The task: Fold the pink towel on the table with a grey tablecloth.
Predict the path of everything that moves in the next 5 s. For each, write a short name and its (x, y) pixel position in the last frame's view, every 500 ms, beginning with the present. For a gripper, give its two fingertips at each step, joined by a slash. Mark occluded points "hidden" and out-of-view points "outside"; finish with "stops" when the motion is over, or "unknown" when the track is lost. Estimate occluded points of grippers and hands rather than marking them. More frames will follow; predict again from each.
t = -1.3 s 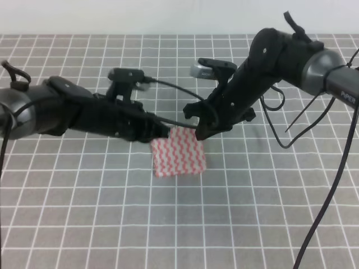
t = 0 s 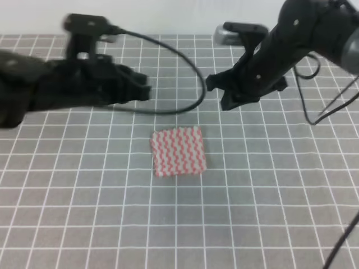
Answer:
left gripper: (146, 80)/(150, 94) (79, 99)/(77, 150) (13, 186)/(0, 241) (8, 224)/(0, 268) (17, 227)/(0, 268) (17, 228)/(0, 268) (16, 226)/(0, 268) (14, 225)/(0, 268) (13, 224)/(0, 268) outside outside
right gripper: (223, 108)/(208, 84) (271, 103)/(263, 84) outside outside outside outside outside outside outside outside outside

